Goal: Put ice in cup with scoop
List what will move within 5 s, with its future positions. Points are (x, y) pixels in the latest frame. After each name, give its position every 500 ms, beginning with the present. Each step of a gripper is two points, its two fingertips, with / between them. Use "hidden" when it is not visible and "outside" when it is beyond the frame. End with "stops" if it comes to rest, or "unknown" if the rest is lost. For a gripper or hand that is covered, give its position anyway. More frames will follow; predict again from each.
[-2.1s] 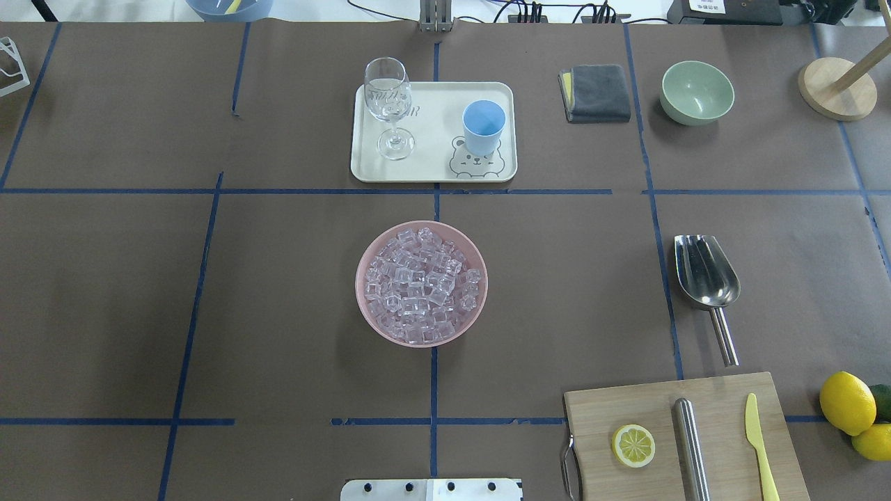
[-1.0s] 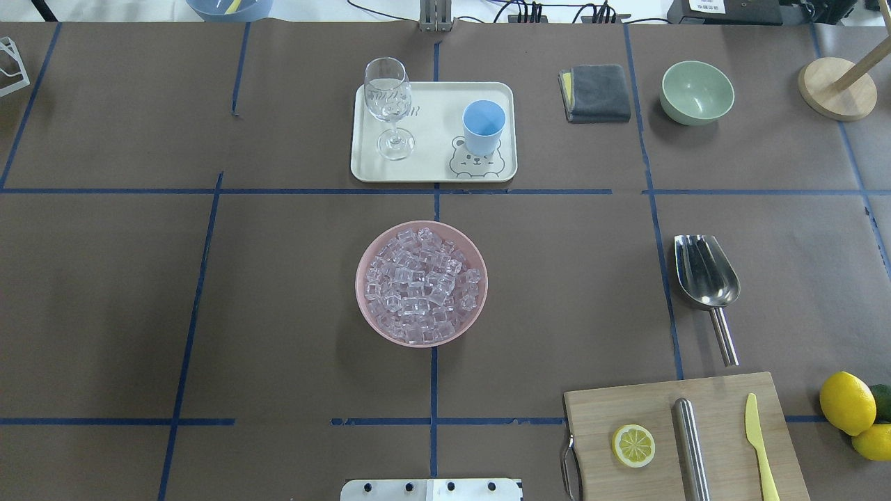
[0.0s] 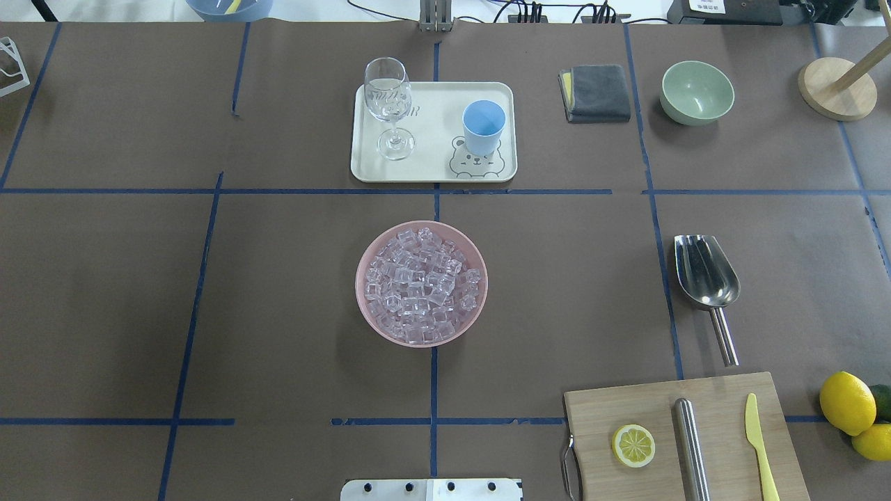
robot's left gripper: outside outside outside (109, 135)/(121, 181) (206, 189)/(208, 236) (298, 235)/(300, 284) (354, 278)/(355, 328) (369, 285)/(370, 335) stops
robot's right gripper: outside outside outside (869, 188)/outside (836, 183)/(884, 175) (787, 191)/(837, 187) (766, 199)/(817, 197) (742, 218)/(795, 220) (708, 273)/(763, 274) (696, 317)/(748, 317) (694, 335)/(740, 333)

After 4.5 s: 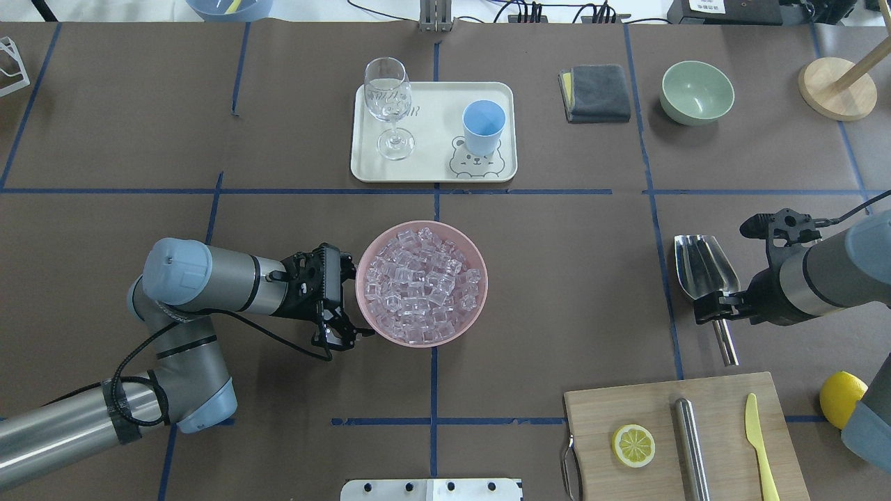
metal ice scoop: (709, 287) (709, 287) (709, 287) (695, 276) (678, 263) (660, 250) (629, 242) (584, 247) (553, 268) (514, 282) (491, 285)
robot's right gripper: (696, 319)/(748, 319) (694, 335)/(739, 334) (695, 343)/(733, 342) (707, 345)/(720, 344) (698, 334)/(710, 333) (692, 310)/(701, 303) (686, 291)/(692, 280) (643, 295)/(650, 283) (612, 313)/(619, 299) (571, 317)/(578, 303) (555, 324)/(563, 309)

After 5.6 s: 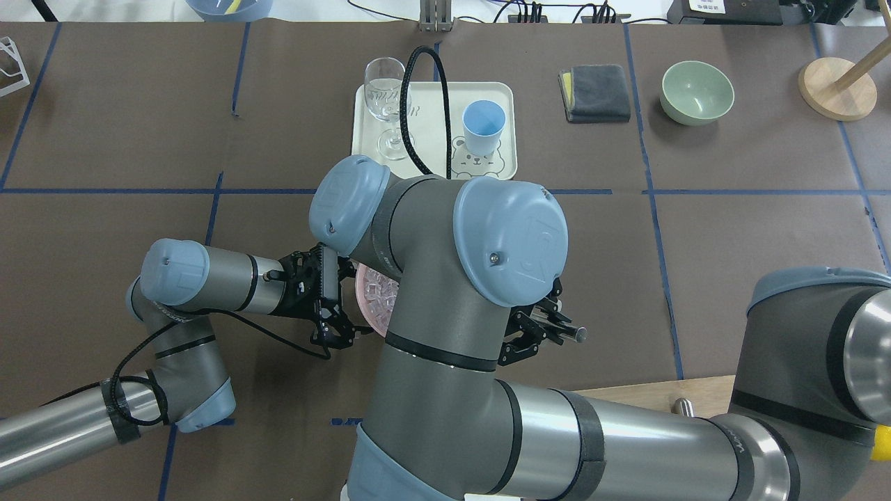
metal ice scoop: (480, 292) (465, 292) (451, 292) (437, 291) (428, 291) (420, 292) (416, 295) (428, 295) (447, 270) (456, 241) hidden
robot's right gripper: (557, 341)/(563, 326) (548, 345)/(553, 329) (528, 339)/(533, 324) (516, 335)/(521, 321) (503, 330)/(508, 317) (498, 334)/(503, 321) (495, 334)/(500, 321) (508, 334)/(513, 322) (509, 323)/(515, 310) (527, 288)/(534, 275) (558, 218)/(566, 206)

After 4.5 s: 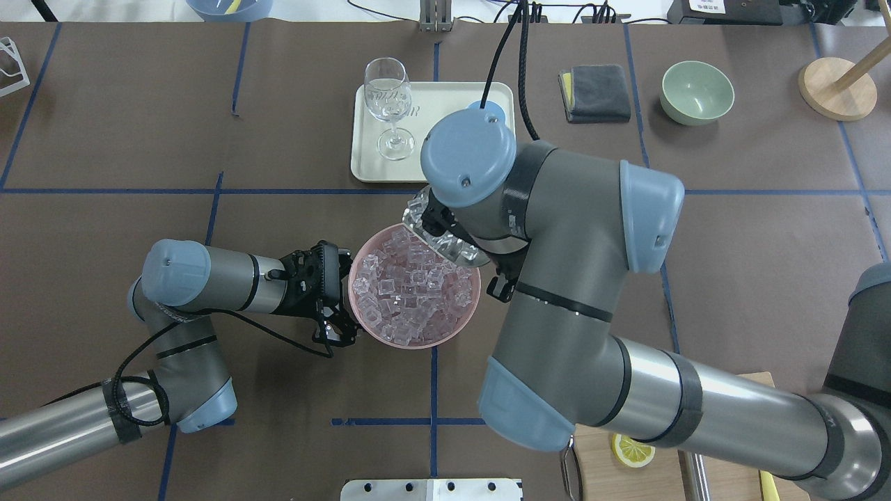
metal ice scoop: (457, 239) hidden hidden hidden (556, 81) (547, 92) (546, 94) (546, 95) (546, 95) (569, 76) (599, 52)
robot's right gripper: (530, 284)/(536, 271) (559, 213)/(567, 202) (574, 152)/(581, 141) (594, 144)/(601, 133) (609, 140)/(616, 129) (615, 133)/(623, 122) (616, 132)/(623, 120) (616, 131)/(623, 120) (616, 131)/(623, 119) (615, 124)/(622, 113) (639, 95)/(650, 85)

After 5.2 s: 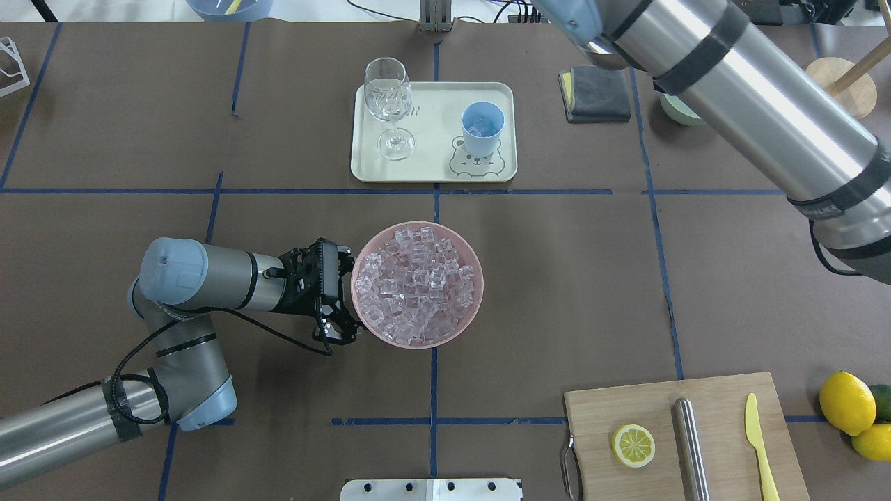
metal ice scoop: (613, 42) (711, 112) (769, 191) (759, 238) (739, 270) (721, 285) (714, 289) (707, 289) stops
robot's right gripper: (666, 97)/(678, 89) (754, 190)/(769, 185) (790, 265)/(805, 262) (769, 314)/(783, 313) (746, 340)/(759, 340) (727, 354)/(740, 353) (719, 356)/(732, 355) (712, 354)/(725, 354) (703, 353)/(735, 351) (691, 305)/(744, 305) (726, 227)/(781, 219)

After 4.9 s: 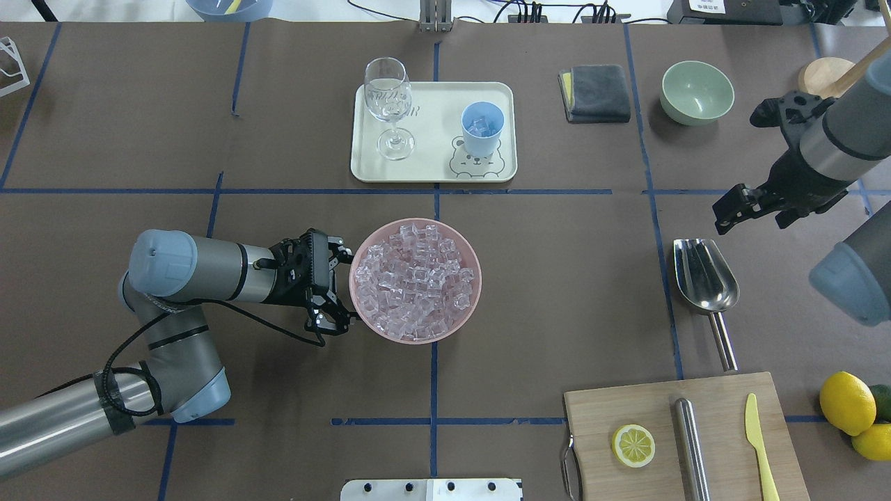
robot's left gripper: (362, 267)/(365, 317) (337, 247)/(341, 296) (271, 201)/(278, 248) (126, 139)/(145, 180) outside outside outside outside outside outside outside
robot's right gripper: (717, 233)/(773, 228) (847, 199)/outside outside outside outside outside outside stops

